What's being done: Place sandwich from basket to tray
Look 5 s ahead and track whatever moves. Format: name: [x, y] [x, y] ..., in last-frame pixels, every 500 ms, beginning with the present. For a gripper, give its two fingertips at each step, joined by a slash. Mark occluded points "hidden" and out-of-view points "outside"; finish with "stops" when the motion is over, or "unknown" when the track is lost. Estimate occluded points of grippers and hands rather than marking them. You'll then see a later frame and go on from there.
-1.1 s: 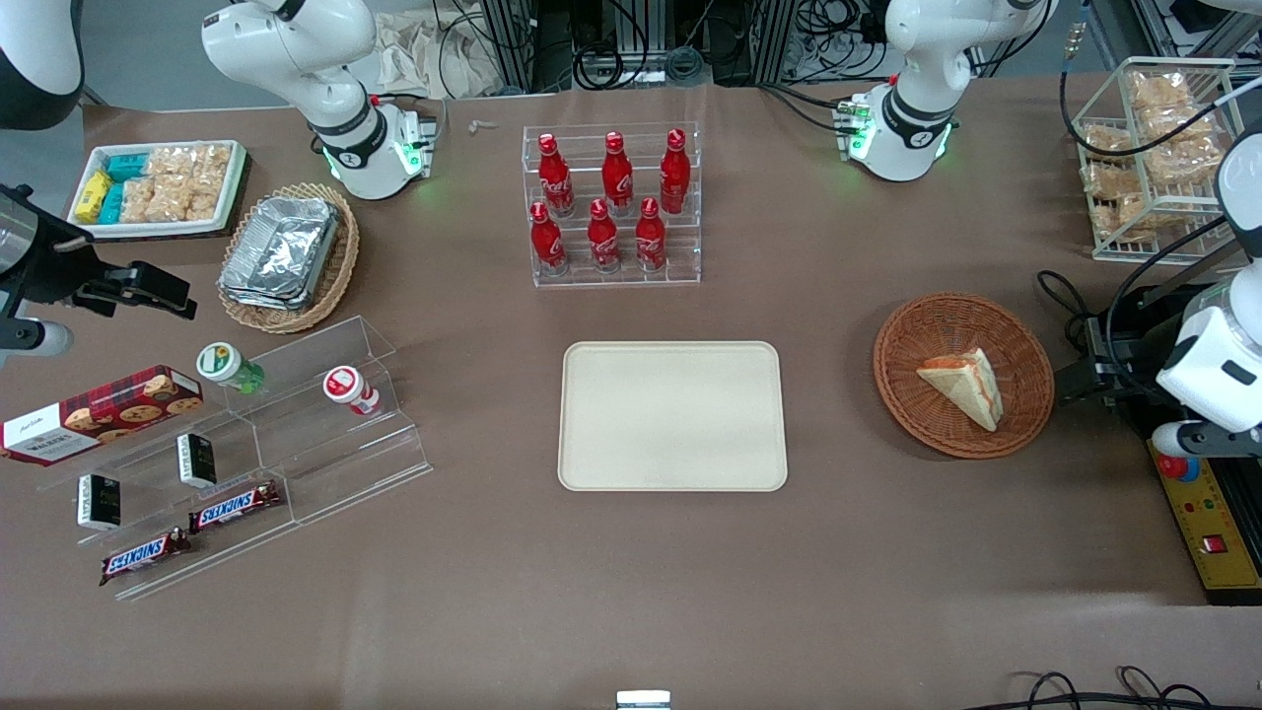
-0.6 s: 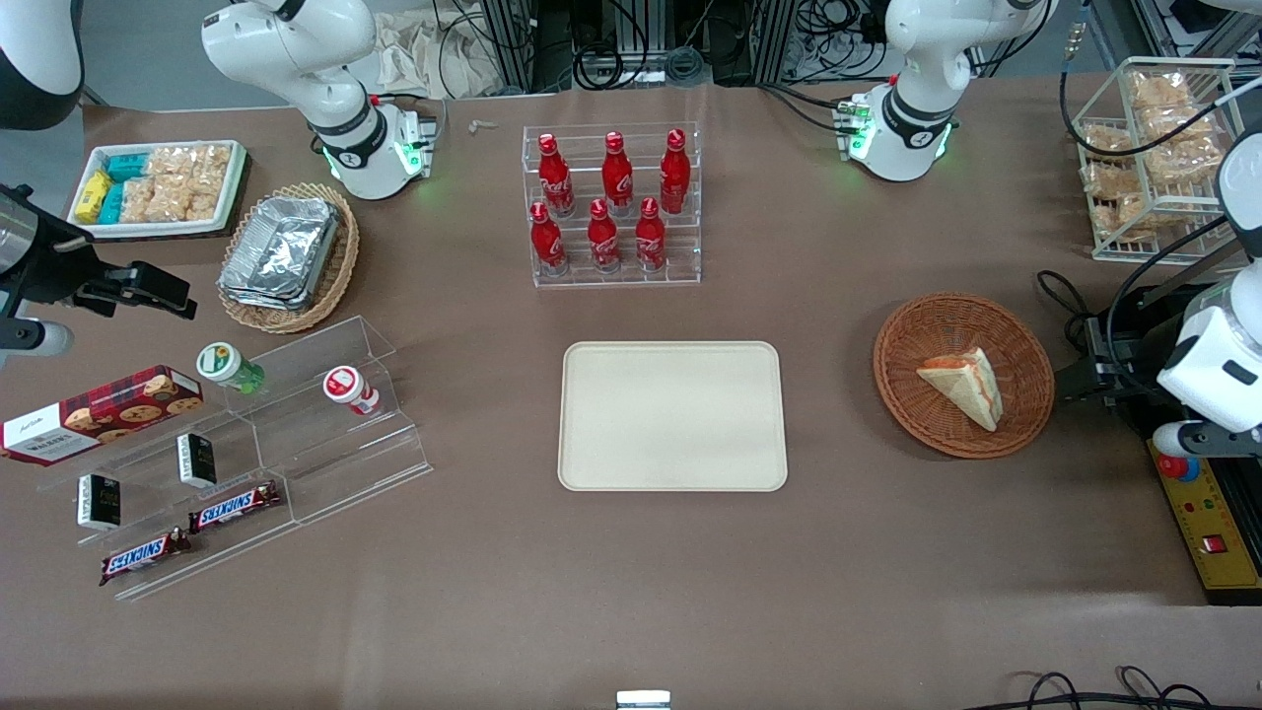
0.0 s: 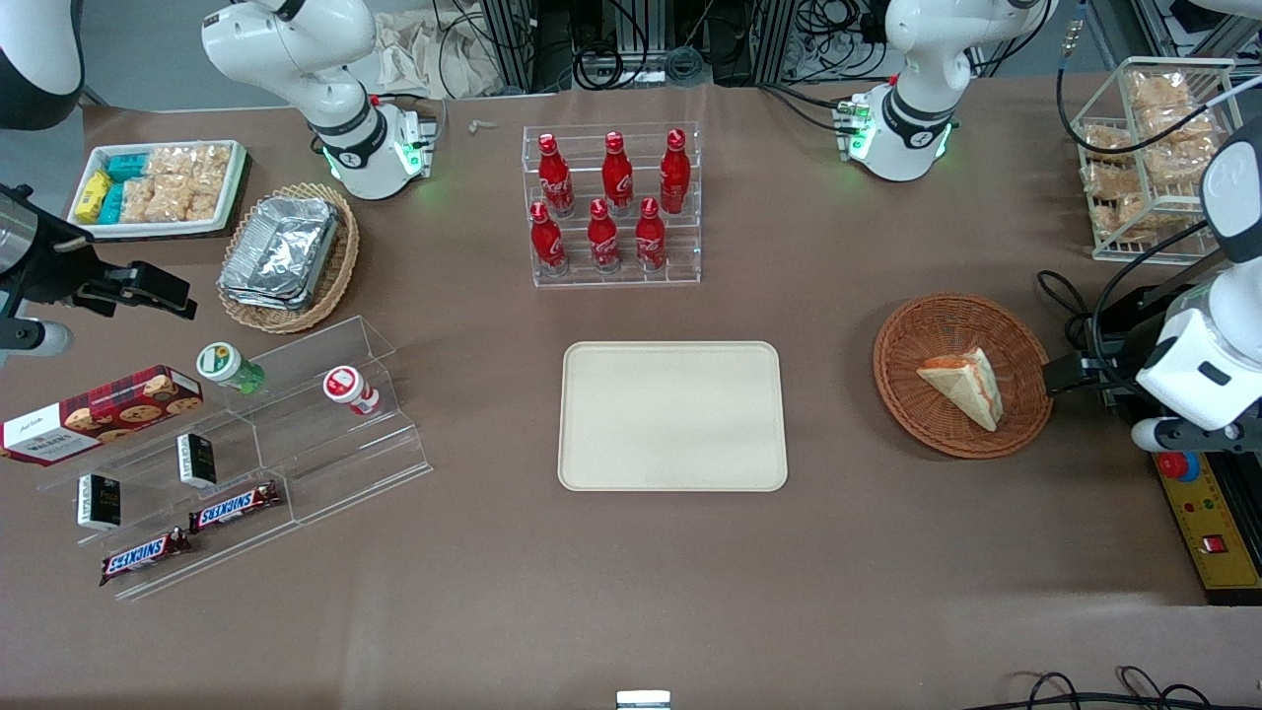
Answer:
triangular sandwich: [966, 385] [966, 385] [966, 385] [966, 385] [966, 385] [966, 385] [967, 385] [981, 390] [994, 395] [940, 405] [818, 420]
gripper: [1050, 390]/[1128, 388] [1044, 373]/[1118, 368] [1021, 357]/[1088, 348] [976, 356]/[1030, 340] [957, 371]/[1004, 349] [948, 382]/[990, 358] [950, 378]/[978, 362] [966, 378]/[979, 371] [999, 379]/[1015, 372] [923, 382]/[943, 378] [800, 379]/[820, 379]

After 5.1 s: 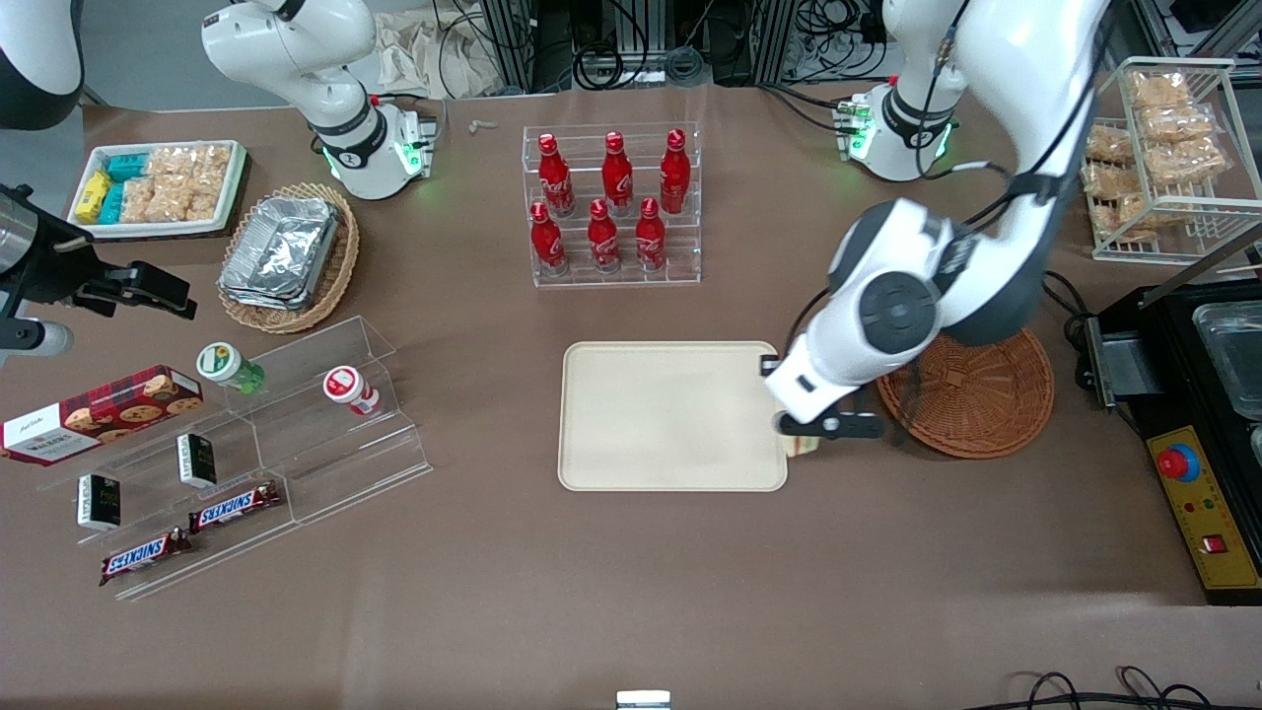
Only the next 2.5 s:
triangular sandwich: [801, 422] hidden hidden hidden hidden [759, 426]
gripper: [787, 380]/[807, 380] [750, 402]/[771, 403] [746, 404]/[779, 406] [747, 415]/[805, 416] [889, 384]/[962, 385] [1042, 379]/[1126, 382]

